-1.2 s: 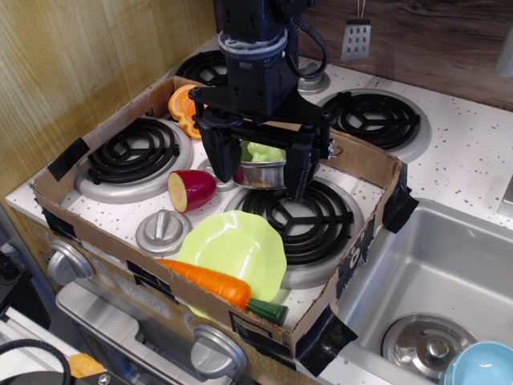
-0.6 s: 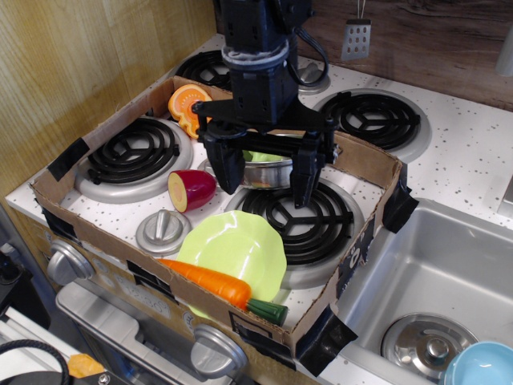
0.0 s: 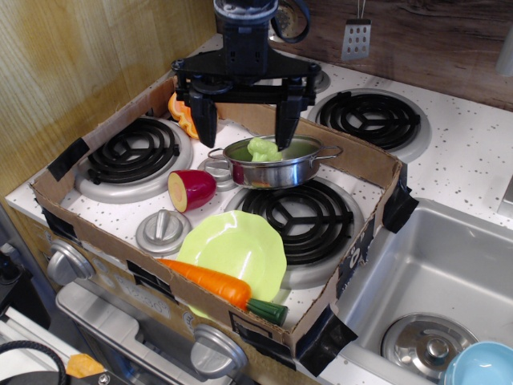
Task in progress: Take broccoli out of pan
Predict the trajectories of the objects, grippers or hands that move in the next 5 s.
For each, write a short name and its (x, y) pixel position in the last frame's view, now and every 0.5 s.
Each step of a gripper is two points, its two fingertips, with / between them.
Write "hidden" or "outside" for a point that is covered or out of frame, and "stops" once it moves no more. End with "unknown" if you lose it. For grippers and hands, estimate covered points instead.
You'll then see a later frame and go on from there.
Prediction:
green toy broccoli: (265, 154) (265, 154) (265, 154) (265, 154) (265, 154) (266, 154) (268, 153) (263, 136) (239, 116) (192, 110) (154, 122)
black robot gripper: (208, 147)/(281, 149) (213, 124)/(278, 131) (224, 132)/(285, 137) (235, 140)/(292, 143) (238, 158)/(295, 157) (246, 162)/(291, 161) (253, 167)/(287, 165) (252, 153)/(279, 152) (229, 135)/(253, 135) (181, 130)/(207, 129) (140, 142)/(168, 141)

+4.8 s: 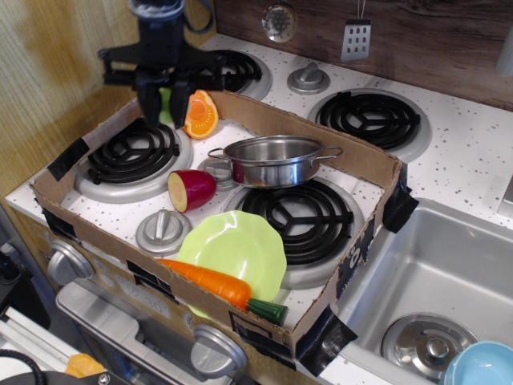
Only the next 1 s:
green toy broccoli: (164, 107) (138, 145) (111, 184)
black robot gripper: (152, 127)/(179, 126) (123, 165)/(151, 163) (93, 203)/(123, 200)

